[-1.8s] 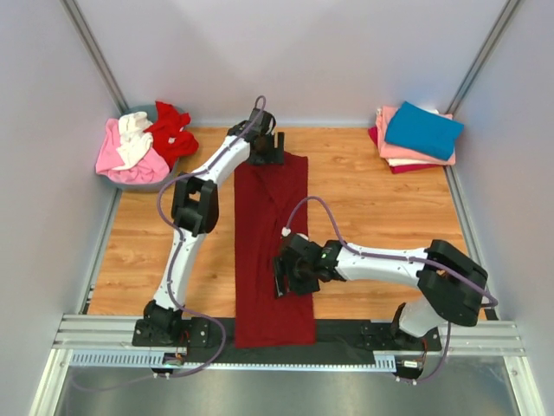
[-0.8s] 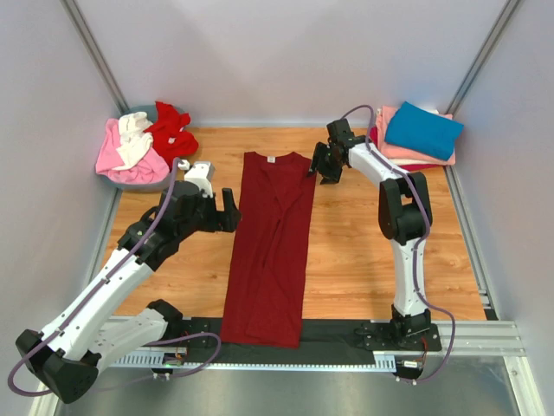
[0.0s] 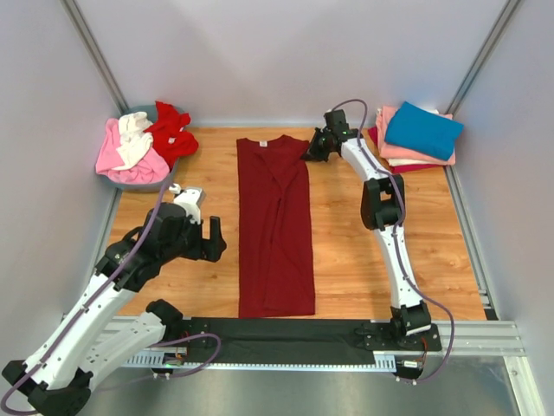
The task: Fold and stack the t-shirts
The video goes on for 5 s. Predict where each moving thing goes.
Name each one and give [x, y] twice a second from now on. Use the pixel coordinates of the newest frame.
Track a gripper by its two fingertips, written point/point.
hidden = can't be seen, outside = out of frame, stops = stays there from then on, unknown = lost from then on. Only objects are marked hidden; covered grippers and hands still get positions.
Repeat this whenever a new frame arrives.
dark red t-shirt: [275, 227] [279, 216] [280, 214] [280, 214] [280, 214] [279, 217] [279, 218] [279, 202] [278, 191] stops
robot's left gripper: [198, 239]/[225, 245] [199, 240]/[226, 245] [215, 258]/[242, 262] [226, 290]/[249, 292] [233, 292]/[254, 292] [251, 292]/[251, 292] [246, 295]/[246, 295] [253, 251]/[253, 251] [247, 211]/[247, 211] [245, 200]/[245, 200] [244, 192]/[246, 192]
robot's right gripper: [305, 159]/[305, 159] [302, 141]/[313, 147] [340, 136]/[363, 147] [323, 272]/[342, 276] [313, 287]/[327, 290] [315, 291]/[315, 291] [329, 296]/[329, 296] [318, 248]/[319, 248] [316, 211]/[316, 211] [309, 195]/[309, 195] [311, 194]/[311, 194]

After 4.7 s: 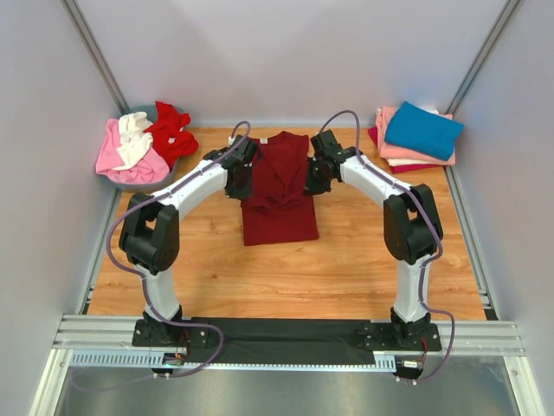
dark red t-shirt: [277, 189] [278, 187] [279, 187] [279, 187] [279, 187] [279, 189] [283, 201] [289, 218] [289, 203] [287, 197] [287, 196]
robot's left gripper: [243, 198]/[243, 198] [234, 188]/[255, 188] [226, 196]/[248, 195] [240, 242]/[257, 241] [242, 242]/[257, 241] [253, 242]/[253, 242] [252, 257]/[252, 257] [246, 263]/[246, 263] [253, 209]/[253, 209] [239, 149]/[263, 144] [236, 176]/[258, 170]
robot's right gripper: [306, 194]/[306, 194] [305, 183]/[323, 189] [304, 186]/[324, 190] [314, 229]/[329, 232] [314, 230]/[324, 233] [318, 234]/[319, 234] [324, 252]/[324, 252] [329, 259]/[330, 259] [332, 220]/[332, 220] [308, 132]/[331, 142] [317, 167]/[341, 178]

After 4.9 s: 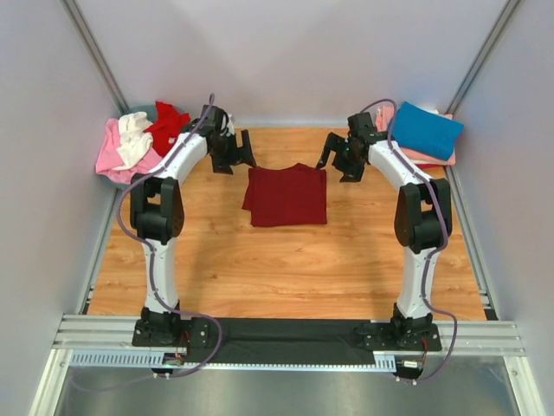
dark red t-shirt: [287, 196] [287, 196] [279, 198] [292, 194] [335, 169] [368, 131] [387, 124] [412, 121] [415, 126] stops
robot's left gripper: [234, 173]/[256, 166] [234, 201]/[255, 196] [230, 200]/[253, 196] [200, 227]/[228, 228] [199, 245]/[225, 248] [203, 242]/[228, 245] [203, 242]/[228, 245] [205, 243]/[228, 246] [205, 243]/[229, 246] [204, 242]/[228, 246] [200, 241]/[224, 245]
robot's right gripper: [318, 169]/[341, 180] [310, 176]/[330, 186] [307, 184]/[308, 184] [322, 176]/[323, 177] [358, 141]/[358, 141] [380, 103]/[381, 103] [404, 95]/[405, 95] [441, 96]/[441, 96] [458, 118]/[459, 118] [453, 119]/[471, 134] [475, 132]/[493, 155]

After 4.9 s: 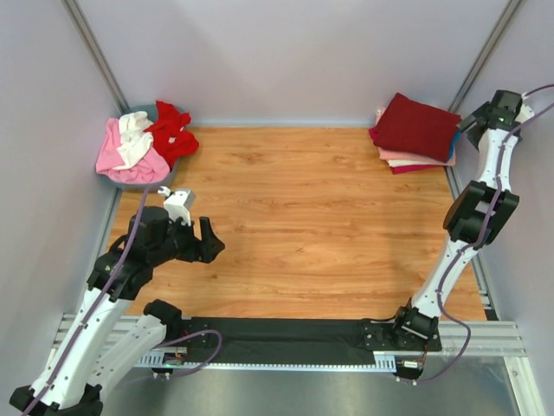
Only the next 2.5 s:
robot's left gripper: [200, 241]/[224, 245] [198, 240]/[222, 244] [180, 226]/[211, 227] [173, 217]/[204, 218] [170, 213]/[198, 215] [170, 206]/[197, 207]
robot's right gripper: [470, 134]/[490, 156] [494, 72]/[510, 102] [272, 197]/[298, 195] [295, 219]/[324, 213] [317, 207]/[348, 205] [315, 216]/[344, 212]

